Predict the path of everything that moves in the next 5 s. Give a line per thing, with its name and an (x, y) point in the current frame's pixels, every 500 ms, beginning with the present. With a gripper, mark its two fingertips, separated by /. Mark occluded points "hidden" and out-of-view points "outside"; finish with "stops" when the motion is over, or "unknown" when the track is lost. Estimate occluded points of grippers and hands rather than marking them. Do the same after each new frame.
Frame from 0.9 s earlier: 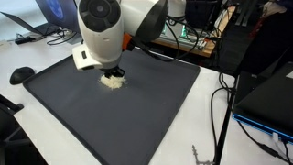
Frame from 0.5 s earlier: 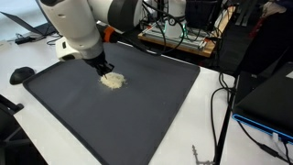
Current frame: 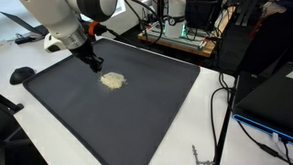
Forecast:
thin wooden stick: (99, 72) (98, 72) (98, 72) (99, 71) (100, 70) (102, 69) (104, 65) (109, 64) (108, 64) (111, 63) (114, 56)
gripper: (97, 69)/(99, 70) (96, 69)/(97, 70) (95, 69)/(96, 69) (97, 68)/(99, 68) (99, 67)/(100, 67) (101, 65)/(103, 65) (105, 61)/(106, 60) (109, 60)/(110, 59) (107, 59)/(108, 59) (111, 59)/(112, 59) (116, 52)/(117, 52)

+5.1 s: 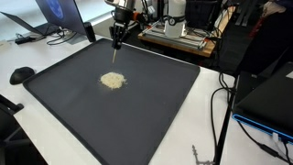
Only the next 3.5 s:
thin wooden stick: (114, 55) (120, 57) (126, 59) (127, 54) (119, 42) (136, 46) stops
gripper: (116, 49)/(117, 50) (120, 48)/(122, 49) (127, 54)/(129, 55) (129, 49)/(131, 50) (119, 35)/(121, 36) (134, 39)/(137, 40) (139, 35)/(141, 36) (136, 41)/(139, 42)

